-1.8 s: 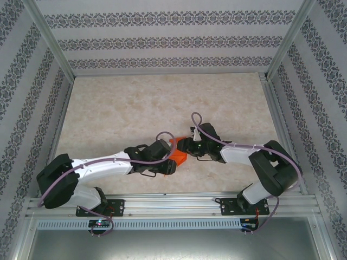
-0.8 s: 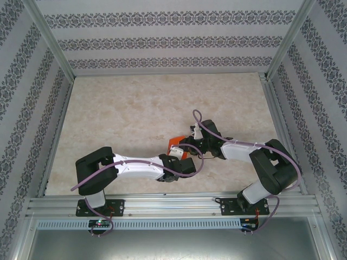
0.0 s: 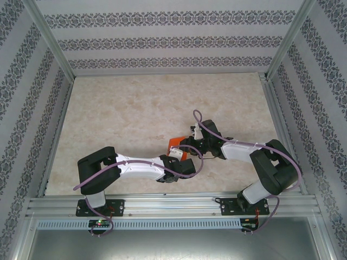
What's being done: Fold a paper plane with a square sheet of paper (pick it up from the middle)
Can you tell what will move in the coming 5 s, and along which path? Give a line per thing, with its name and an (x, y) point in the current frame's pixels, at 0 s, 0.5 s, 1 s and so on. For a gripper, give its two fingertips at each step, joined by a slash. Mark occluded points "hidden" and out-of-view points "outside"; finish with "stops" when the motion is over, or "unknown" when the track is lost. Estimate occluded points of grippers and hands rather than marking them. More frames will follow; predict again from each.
robot's left gripper: (166, 167)/(170, 168) (169, 168)/(171, 169) (172, 168)/(172, 168) (175, 167)/(176, 167) (173, 167)/(173, 167) (172, 167)/(172, 167) (170, 167)/(171, 167) stops
robot's right gripper: (179, 148)/(181, 149) (179, 147)/(182, 149) (187, 145)/(192, 147) (185, 158)/(188, 159) (174, 153)/(176, 154) (172, 153)/(173, 154) (171, 153)/(173, 154) (171, 154)/(173, 154) (173, 149)/(175, 150) (179, 157)/(181, 157) (182, 158)/(183, 158)

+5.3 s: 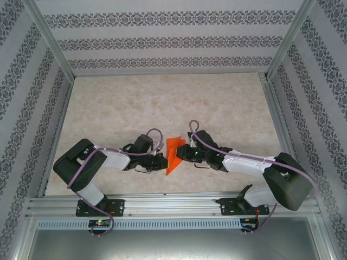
robot's right gripper: (177, 153)/(178, 154) (169, 154)/(171, 155) (169, 155)/(171, 155) (171, 152)/(172, 153) (169, 151)/(170, 152) (168, 153)/(169, 153) (167, 152)/(169, 153) (168, 152)/(169, 153) (166, 153)/(167, 154) stops

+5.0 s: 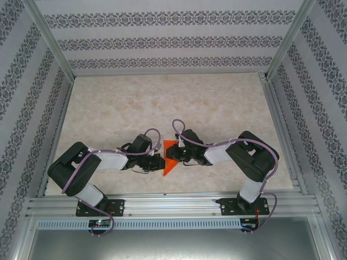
robot's left gripper: (165, 168)/(166, 167) (167, 169)/(168, 169) (165, 171)/(167, 171) (164, 170)/(167, 169) (167, 169)/(167, 169) (167, 170)/(169, 169) (152, 162)/(156, 160) (147, 166)/(153, 163) (157, 166)/(162, 163) (160, 169)/(163, 167) (162, 171)/(163, 171)

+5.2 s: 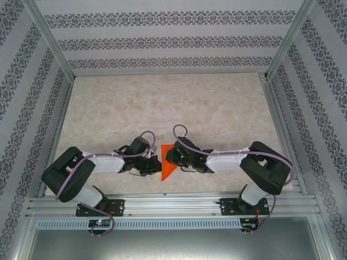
robot's left gripper: (162, 171)/(163, 171) (162, 171)/(163, 171) (160, 173)/(163, 173) (162, 176)/(164, 175) (162, 178)/(163, 178) (160, 181)/(161, 181) (161, 169)/(163, 169) (164, 168)/(166, 168) (165, 171)/(166, 170) (165, 176)/(166, 175) (164, 175)/(167, 174)
robot's right gripper: (168, 156)/(170, 157) (164, 160)/(165, 160) (164, 160)/(165, 160) (164, 160)/(165, 160) (163, 159)/(164, 160) stops

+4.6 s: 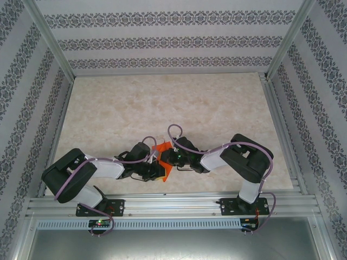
orange folded paper: (164, 158) (164, 158) (166, 160) (166, 160) (167, 161) (169, 161) (170, 161) (172, 160) (173, 159) stops
robot's left gripper: (166, 176)/(167, 176) (162, 172)/(165, 171) (157, 168)/(160, 167) (162, 166)/(163, 166) (162, 171)/(163, 171) (163, 171)/(164, 171) (166, 171)/(166, 171) (165, 170)/(166, 170) (166, 170)/(166, 169) stops
robot's right gripper: (161, 158)/(162, 159) (162, 158)/(163, 158) (164, 159)/(165, 160) (165, 159)/(165, 160) (165, 159)/(166, 160) (170, 160)/(171, 160) (167, 160)/(168, 160) (172, 152)/(173, 153) (182, 142)/(183, 143) (179, 136)/(181, 137) (177, 150)/(178, 151)

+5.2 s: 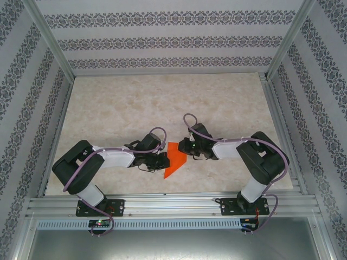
robot's left gripper: (168, 168)/(168, 168) (168, 167)/(169, 167) (169, 167)/(169, 166) (169, 166)/(169, 166) (165, 169)/(165, 169) (165, 170)/(167, 169) (164, 173)/(167, 172) (164, 177)/(165, 176) (158, 185)/(159, 184) (165, 168)/(168, 167) (168, 169)/(170, 167)
robot's right gripper: (180, 147)/(181, 148) (186, 141)/(187, 141) (185, 132)/(186, 132) (173, 155)/(174, 156) (173, 157)/(173, 157) (171, 157)/(172, 157) stops

